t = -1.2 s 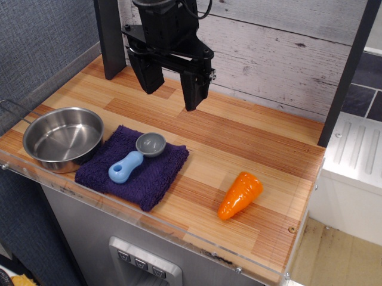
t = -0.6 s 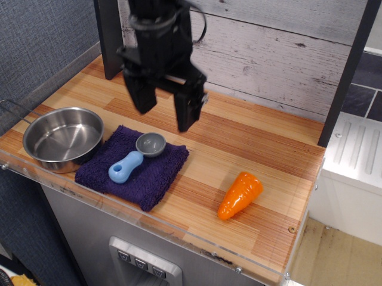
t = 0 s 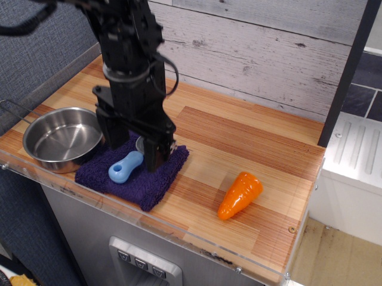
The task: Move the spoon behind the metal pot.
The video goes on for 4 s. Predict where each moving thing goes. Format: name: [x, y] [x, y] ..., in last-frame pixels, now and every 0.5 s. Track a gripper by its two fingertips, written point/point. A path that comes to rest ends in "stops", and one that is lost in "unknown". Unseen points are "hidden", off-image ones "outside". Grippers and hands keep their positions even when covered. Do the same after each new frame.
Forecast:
blue-handled gray spoon: [137, 157] [136, 153] [132, 129] [127, 105] [119, 91] [108, 92] [113, 95] stops
black robot gripper: [116, 148]/[152, 171] [117, 156]/[151, 180] [115, 137]/[142, 154] [112, 118]/[134, 129] [105, 105]/[123, 113] [93, 104]/[111, 111] [95, 105]/[115, 114] [108, 76]/[145, 88] [131, 67]/[173, 79]

